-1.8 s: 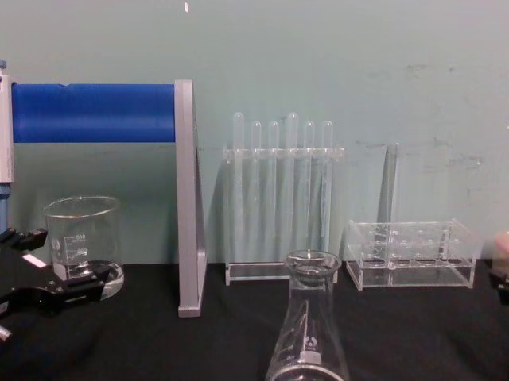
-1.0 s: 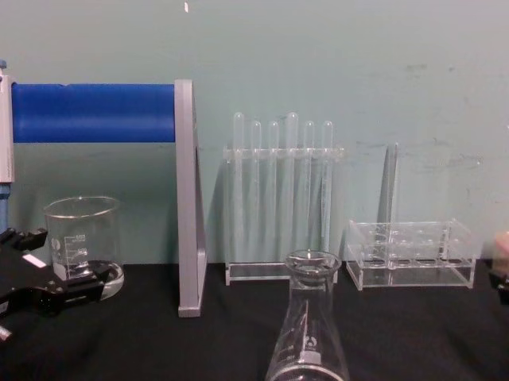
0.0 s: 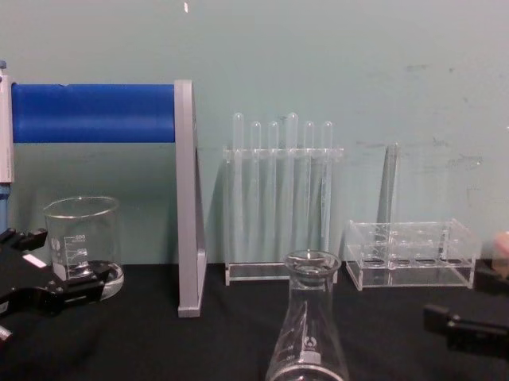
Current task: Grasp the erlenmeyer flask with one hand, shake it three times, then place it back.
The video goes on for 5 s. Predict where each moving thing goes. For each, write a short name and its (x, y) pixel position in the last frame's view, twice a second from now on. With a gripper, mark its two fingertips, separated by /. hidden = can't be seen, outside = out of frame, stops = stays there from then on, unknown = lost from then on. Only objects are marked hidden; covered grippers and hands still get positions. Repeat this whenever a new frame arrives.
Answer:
glass erlenmeyer flask: (309, 351) (309, 351) (309, 351) (309, 351) (309, 351) (309, 351) (309, 351) (314, 348) (328, 298) (342, 249) (348, 221)
robot's right gripper: (431, 309)/(482, 274) (370, 340)/(420, 298) (329, 325)/(381, 284) (299, 317)/(351, 278) (278, 298)/(330, 263) (269, 295)/(321, 260) (272, 292)/(318, 262) (284, 283)/(308, 268) (293, 254)/(317, 240) (310, 178)/(336, 166) (329, 145)/(356, 136)

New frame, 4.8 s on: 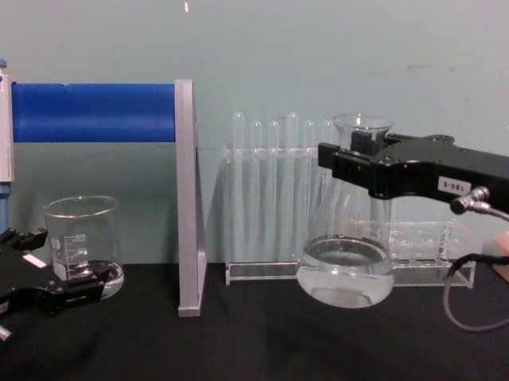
glass erlenmeyer flask: (351, 219) (344, 223) (337, 226) (315, 239) (271, 267) (227, 294) (284, 262) (372, 219) (400, 207) (332, 229) (257, 267)
robot's right gripper: (325, 149)/(352, 139) (327, 144)/(355, 135) (323, 148)/(350, 139) (281, 162)/(310, 153) (215, 186)/(246, 173) (173, 213)/(207, 195) (246, 186)/(275, 173) (351, 150)/(378, 142) (389, 142)/(416, 134) (313, 155)/(340, 146) (215, 187)/(246, 174)

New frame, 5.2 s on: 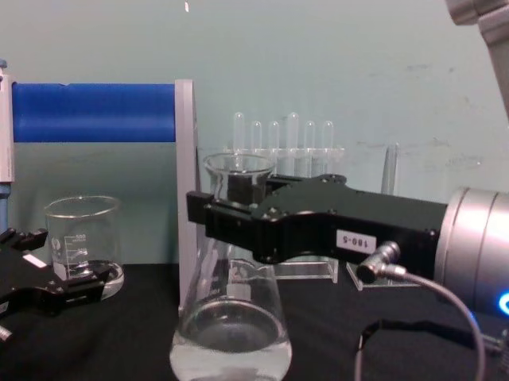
glass erlenmeyer flask: (234, 283) (296, 248) (359, 215) (411, 197) (366, 211) (276, 255) (260, 264) (264, 264) (367, 221) (404, 209) (363, 221)
robot's right gripper: (195, 199)/(228, 184) (227, 184)/(258, 171) (342, 144)/(369, 136) (396, 133)/(423, 127) (351, 142)/(378, 135) (241, 175)/(271, 164) (180, 206)/(214, 190) (229, 185)/(260, 173) (351, 151)/(378, 144) (399, 142)/(426, 136) (343, 151)/(370, 144)

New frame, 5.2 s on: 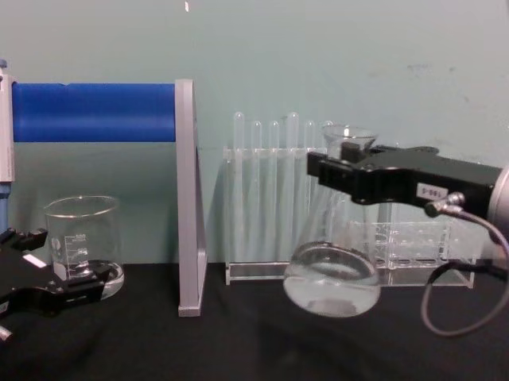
glass erlenmeyer flask: (337, 229) (322, 253) (307, 277) (298, 302) (297, 321) (297, 333) (297, 341) (297, 348) stops
robot's right gripper: (315, 158)/(342, 150) (292, 172)/(319, 163) (278, 204)/(306, 193) (268, 233)/(295, 219) (266, 252)/(293, 238) (266, 266)/(293, 251) (266, 274)/(294, 259) (266, 284)/(293, 268) (266, 285)/(293, 269) (253, 291)/(303, 262) (249, 294)/(309, 259)

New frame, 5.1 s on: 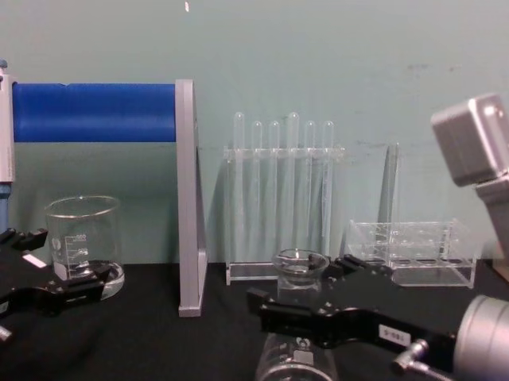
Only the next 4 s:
robot's right gripper: (252, 294)/(312, 259) (295, 313)/(350, 275) (360, 317)/(412, 278) (393, 249)/(451, 228) (398, 237)/(463, 220) (392, 260)/(457, 239) stops

